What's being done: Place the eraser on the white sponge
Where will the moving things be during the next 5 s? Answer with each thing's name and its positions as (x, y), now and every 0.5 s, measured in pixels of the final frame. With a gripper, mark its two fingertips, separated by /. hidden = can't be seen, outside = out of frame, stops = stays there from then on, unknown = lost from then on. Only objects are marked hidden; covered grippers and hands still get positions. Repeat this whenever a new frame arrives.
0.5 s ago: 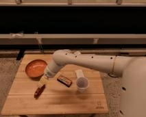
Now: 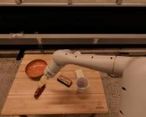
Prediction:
robot's right gripper: (38, 87)/(43, 76) (38, 87)/(43, 76) (38, 87)/(43, 76) (38, 87)/(43, 76) (40, 86)/(46, 75) (49, 83)/(54, 73) (55, 84)/(61, 74) (59, 85)/(65, 76) (60, 86)/(66, 76) (60, 86)/(66, 77) (62, 86)/(66, 78)

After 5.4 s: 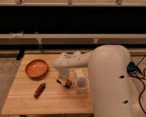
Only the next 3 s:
black eraser with orange label: (64, 82) (65, 80) (71, 75) (77, 72) (79, 73) (80, 73) (80, 74)
robot's right gripper: (64, 83)/(65, 81) (65, 80)/(65, 79) (71, 73)/(71, 73) (77, 72)/(77, 71) (77, 76)/(82, 69) (75, 78)/(83, 68) (75, 77)/(83, 67)

